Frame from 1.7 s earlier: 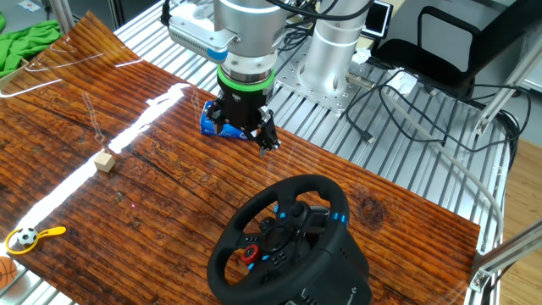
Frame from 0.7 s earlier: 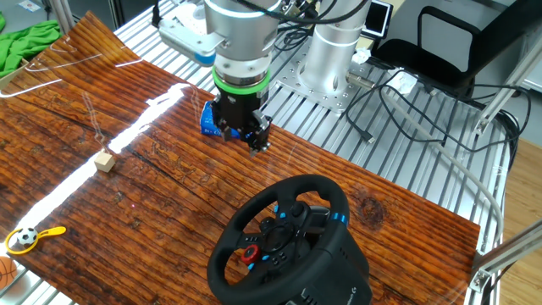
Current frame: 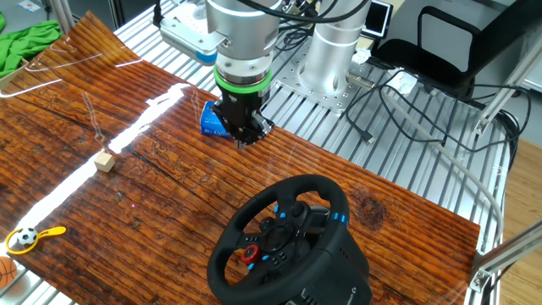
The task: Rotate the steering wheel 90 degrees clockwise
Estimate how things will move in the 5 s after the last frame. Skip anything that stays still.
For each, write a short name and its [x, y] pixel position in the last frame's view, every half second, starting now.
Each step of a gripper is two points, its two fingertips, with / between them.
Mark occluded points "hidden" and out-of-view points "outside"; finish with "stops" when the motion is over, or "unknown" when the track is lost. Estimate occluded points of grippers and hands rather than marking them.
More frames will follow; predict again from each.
black two-finger robot gripper: [238, 147]/[242, 149] [243, 151]/[248, 152] [249, 157]/[253, 159] [255, 168]/[260, 170] [262, 179]/[266, 182] [266, 191]/[270, 194] [266, 200]/[271, 202] [266, 206]/[271, 209] stops

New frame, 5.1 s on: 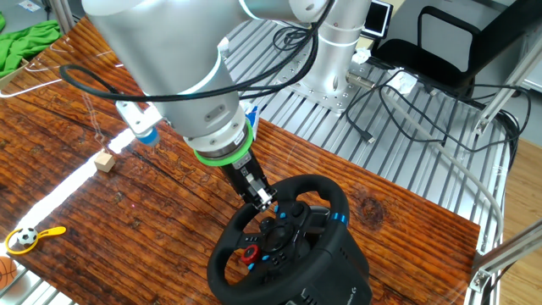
black two-finger robot gripper: [265, 209]/[269, 212] [266, 209]/[270, 212] [267, 211]/[270, 214] [267, 213]/[271, 216] [268, 215]/[271, 218] [272, 222]/[274, 227] [276, 233]/[275, 243] [276, 243]/[270, 257] [269, 254]/[261, 273] [266, 260]/[256, 281] [264, 262]/[255, 283]

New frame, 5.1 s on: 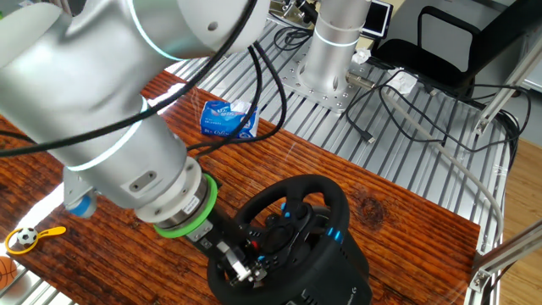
black two-finger robot gripper: [263, 263]/[254, 284] [255, 278]/[249, 289] [245, 283]/[242, 290] [240, 282]/[240, 288] [241, 278]/[241, 283] [233, 280]/[233, 285] [235, 274]/[236, 279] stops

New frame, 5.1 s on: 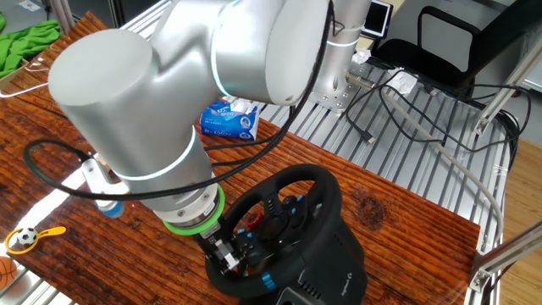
black two-finger robot gripper: [236, 270]/[238, 275] [235, 269]/[237, 274] [235, 268]/[236, 273] [239, 267]/[240, 272] [244, 263]/[241, 271] [250, 254]/[240, 266] [255, 241]/[242, 256] [258, 225]/[244, 238] [253, 206]/[250, 217] [243, 200]/[260, 204] [236, 194]/[264, 197]

